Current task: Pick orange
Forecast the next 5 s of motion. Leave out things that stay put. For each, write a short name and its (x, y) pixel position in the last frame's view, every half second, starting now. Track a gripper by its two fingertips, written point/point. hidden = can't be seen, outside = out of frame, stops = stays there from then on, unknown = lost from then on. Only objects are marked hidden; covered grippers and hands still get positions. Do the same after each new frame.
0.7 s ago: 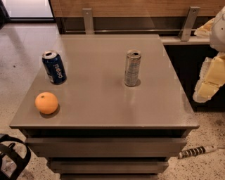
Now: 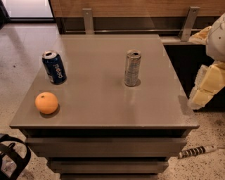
robot gripper: (193, 107)/(190, 40) (172, 121)/(174, 53) (148, 127)/(153, 60) (127, 128)/(134, 63) (115, 127)/(122, 66) (100, 129)/(109, 72) (87, 128)/(96, 73) (74, 126)/(84, 74) (61, 126)/(72, 75) (54, 126)/(65, 77) (49, 127)/(60, 78)

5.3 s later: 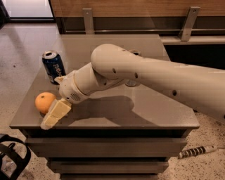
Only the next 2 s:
robot gripper: (44, 127)/(56, 79) (38, 121)/(46, 89) (36, 118)/(43, 92) (35, 117)/(42, 92) (34, 117)/(41, 92)

